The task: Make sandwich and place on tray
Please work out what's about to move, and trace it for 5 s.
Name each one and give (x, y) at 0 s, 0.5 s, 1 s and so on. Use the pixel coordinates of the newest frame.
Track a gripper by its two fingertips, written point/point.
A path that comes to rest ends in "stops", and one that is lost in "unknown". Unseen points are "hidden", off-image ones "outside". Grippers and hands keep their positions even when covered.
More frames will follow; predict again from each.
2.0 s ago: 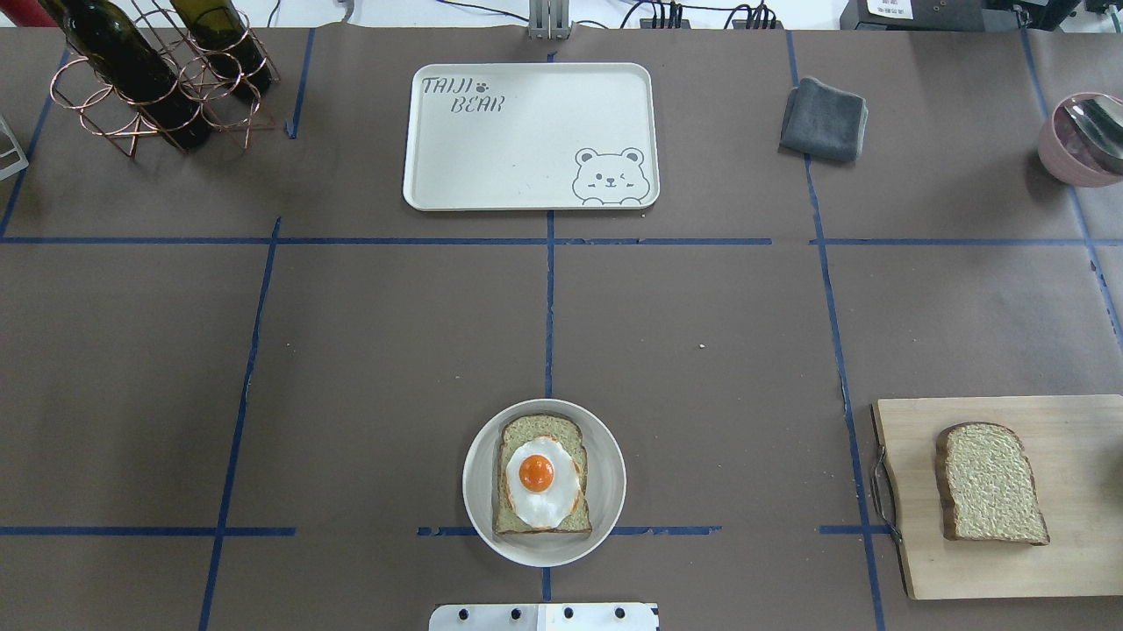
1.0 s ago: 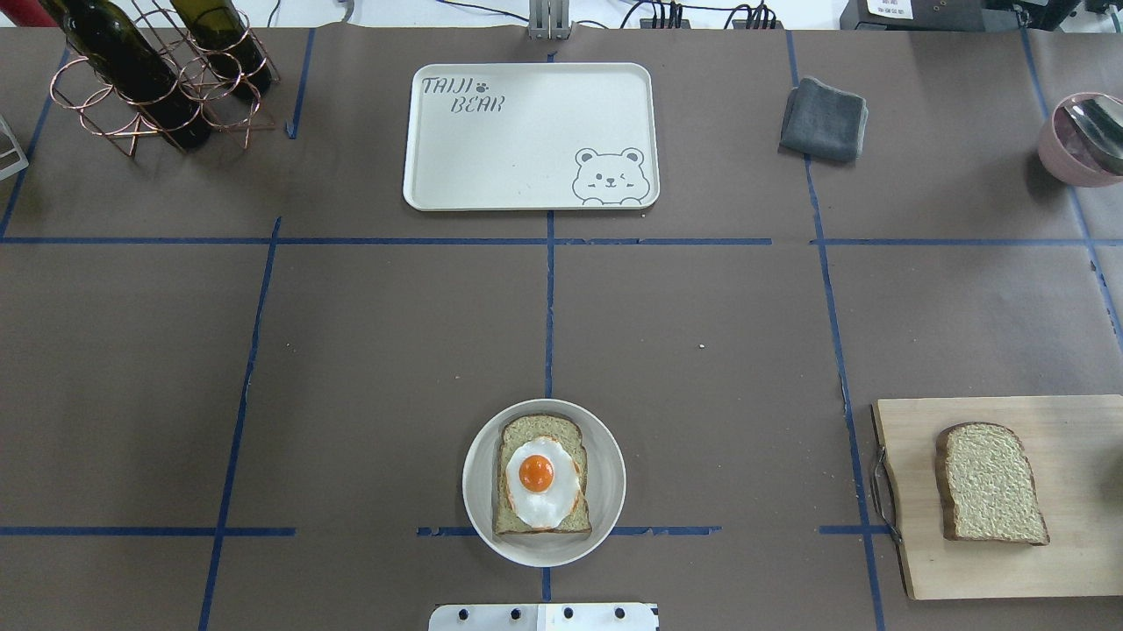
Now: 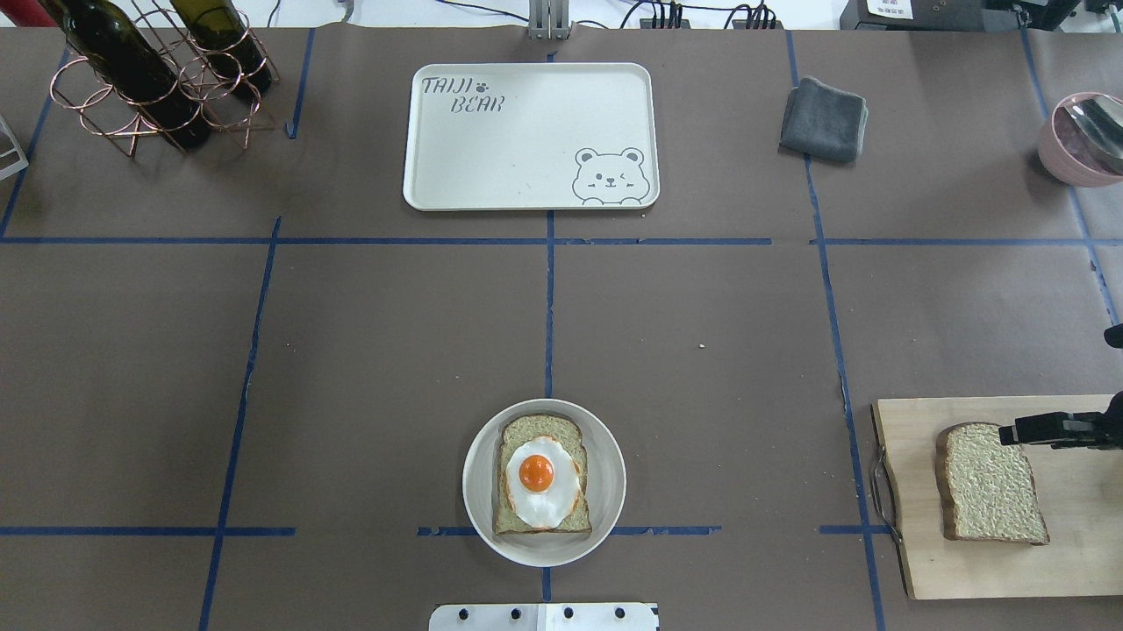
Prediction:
plain bread slice: (991, 482) (991, 482) (991, 482) (992, 482) (993, 483) (995, 484) (990, 482) (959, 472) (904, 453) (754, 453) (583, 459)
robot's right gripper: (1002, 437)/(1051, 441) (1001, 466)/(1039, 473) (1006, 477)/(1043, 484) (1009, 482)/(1041, 488) (1012, 486)/(1038, 491) (1022, 489)/(1029, 490) (1020, 487)/(1025, 488) (1015, 485)/(1019, 485) (963, 468)/(965, 469) (786, 426)/(788, 427) (619, 467)/(622, 467)

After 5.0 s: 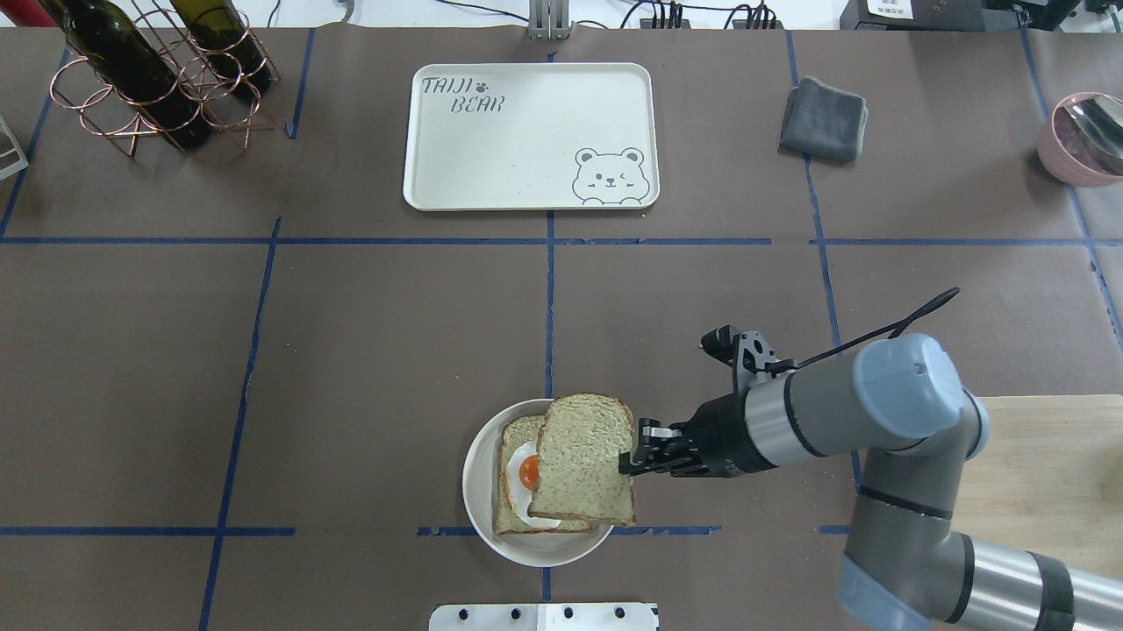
plain bread slice: (584, 459) (566, 462) (549, 465) (538, 467) stops
robot's left gripper: outside outside outside outside outside outside outside (103, 259)/(155, 254) (338, 384)/(381, 370) (436, 448)/(473, 437) (456, 453)/(485, 445)
robot's right gripper: (625, 464)/(628, 465) (584, 500)/(587, 501) (577, 486)/(581, 486) (579, 473)/(582, 474) (576, 480)/(579, 481) (568, 477)/(588, 483) (580, 444)/(635, 463) (734, 320)/(787, 353) (840, 291)/(896, 314) (851, 288)/(908, 309) (850, 287)/(907, 309)

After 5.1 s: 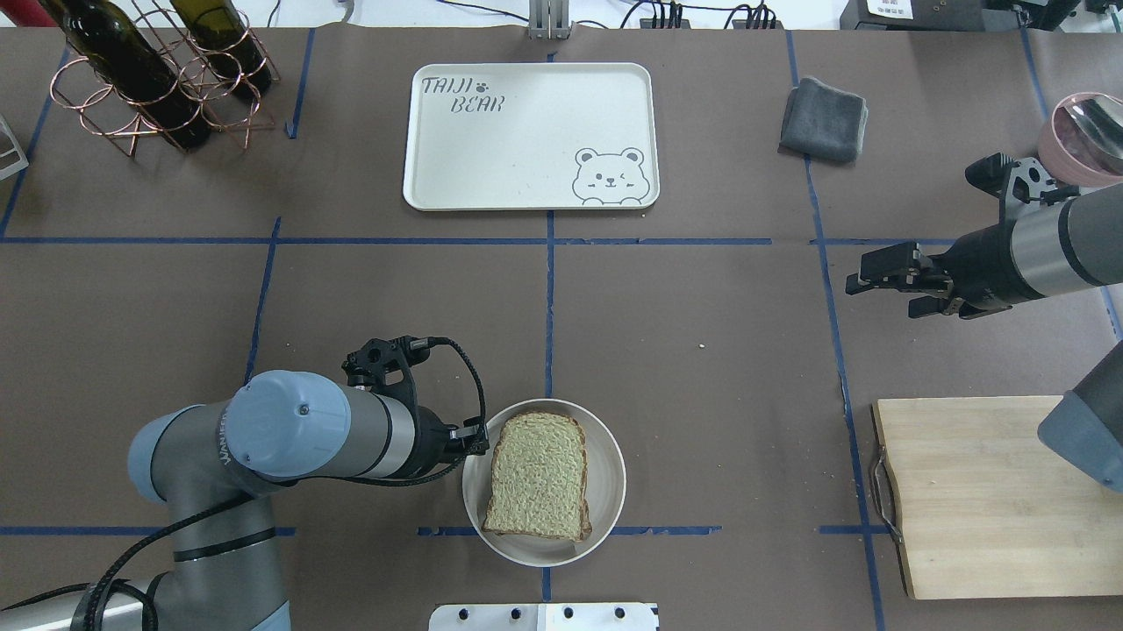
plain bread slice: (537, 475) (537, 475) (537, 475) (539, 475) (539, 475) (543, 474) (554, 472) (570, 447) (544, 331) (533, 221) (539, 160)
round white plate: (544, 482) (544, 482) (544, 482) (547, 482) (547, 482) (550, 482) (556, 481) (575, 454) (549, 338) (534, 229) (538, 170)
bread slice with fried egg: (542, 477) (542, 477) (542, 477) (544, 477) (544, 477) (548, 476) (556, 474) (572, 449) (547, 336) (535, 228) (540, 168)
robot's left gripper: (456, 454)/(484, 446) (459, 468)/(486, 461) (464, 486)/(487, 480) (468, 490)/(483, 486) (467, 492)/(481, 489) (469, 495)/(480, 493) (482, 494)/(486, 494) (503, 485)/(506, 484) (490, 384)/(493, 382) (481, 274)/(483, 272) (502, 199)/(504, 197)

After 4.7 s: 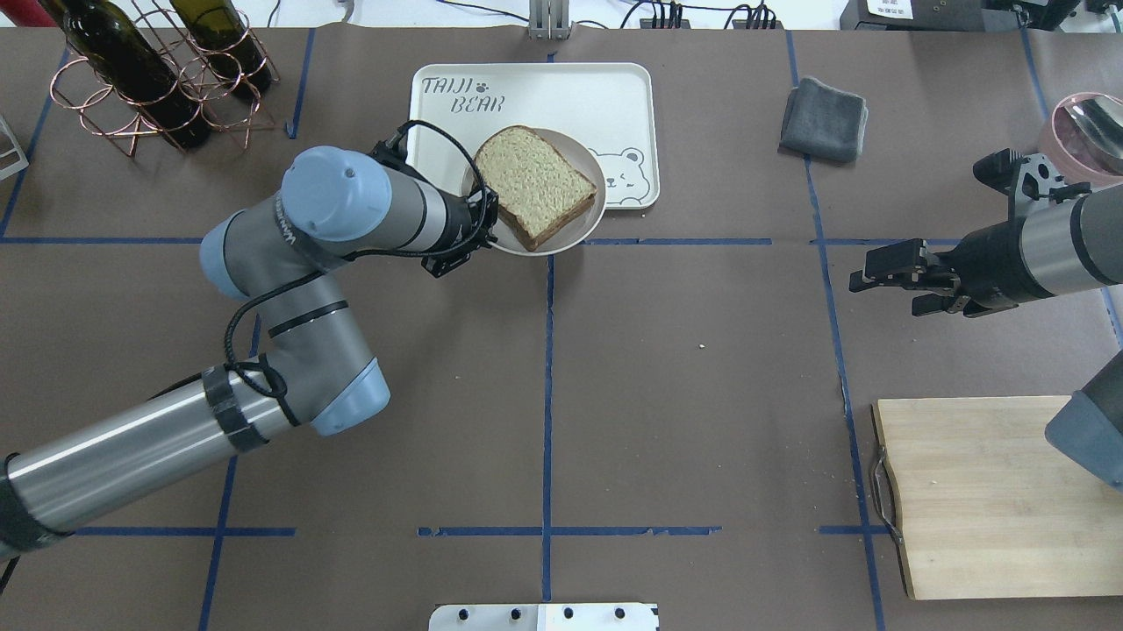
plain bread slice: (535, 182) (541, 147) (546, 123) stops
round white plate: (535, 191) (540, 157) (544, 134) stops
bread slice with fried egg: (537, 189) (542, 155) (546, 132) stops
robot's left gripper: (490, 240)/(492, 237) (507, 187)/(508, 184) (510, 182)/(512, 180) (507, 183)/(510, 179) (477, 202)/(490, 185) (405, 240)/(420, 225) (233, 264)/(258, 259) outside/(32, 242) outside outside outside
robot's right gripper: (853, 284)/(910, 306) (853, 284)/(911, 306) (853, 284)/(910, 306) (853, 283)/(910, 305) (853, 282)/(911, 305) (872, 268)/(929, 292) (962, 239)/(1026, 254) (1082, 229)/outside outside outside outside

